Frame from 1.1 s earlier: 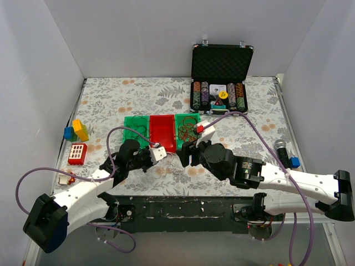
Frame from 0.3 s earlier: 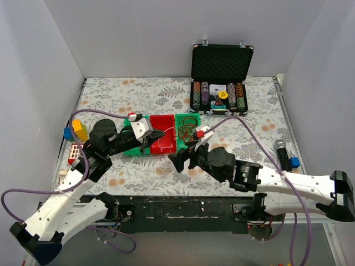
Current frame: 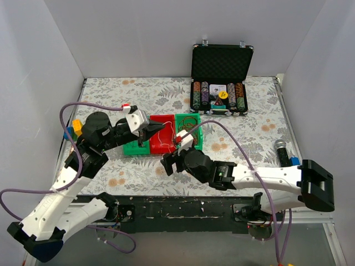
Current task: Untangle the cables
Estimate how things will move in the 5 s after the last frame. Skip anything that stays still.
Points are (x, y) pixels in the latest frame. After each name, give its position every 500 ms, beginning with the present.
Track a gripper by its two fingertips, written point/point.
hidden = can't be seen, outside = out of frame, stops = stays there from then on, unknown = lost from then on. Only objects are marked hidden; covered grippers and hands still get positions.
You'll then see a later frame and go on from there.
thin white cable: (166, 136) (164, 124) (157, 113) (155, 107) (159, 109) (162, 110) (160, 104) (168, 118) (172, 126) (167, 123) (165, 133)
thin white cable: (168, 149) (164, 144) (162, 144) (164, 145) (165, 146) (167, 150) (177, 172) (184, 167) (192, 165) (197, 166) (199, 166)
robot's left gripper: (165, 125)/(166, 126) (162, 113)/(163, 114) (148, 79)/(149, 81) (145, 63)/(147, 64) (151, 71)/(152, 73) (148, 70)/(149, 72) (138, 54)/(140, 56) (160, 82)/(161, 84) (163, 86)/(164, 87) (159, 87)/(160, 87) (157, 103)/(158, 104)
robot's right gripper: (161, 159)/(177, 149) (155, 152)/(167, 145) (166, 167)/(175, 163) (172, 176)/(184, 169) (167, 160)/(181, 149) (161, 148)/(165, 144) (171, 164)/(171, 164) (179, 155)/(179, 155) (191, 152)/(191, 152) (196, 152)/(196, 152) (197, 152)/(197, 152)

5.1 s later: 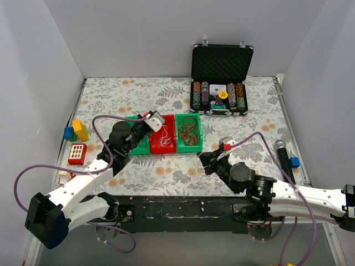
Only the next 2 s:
thin white cable: (199, 166) (198, 166) (187, 155) (159, 130) (161, 136)
robot's left gripper: (156, 111)/(157, 112) (159, 118)/(162, 120) (153, 97)/(171, 111) (117, 86)/(141, 92) (115, 85)/(137, 88)
robot's right gripper: (198, 152)/(198, 152) (197, 153)/(197, 153) (184, 144)/(184, 144) (158, 115)/(158, 115) (152, 123)/(165, 117)

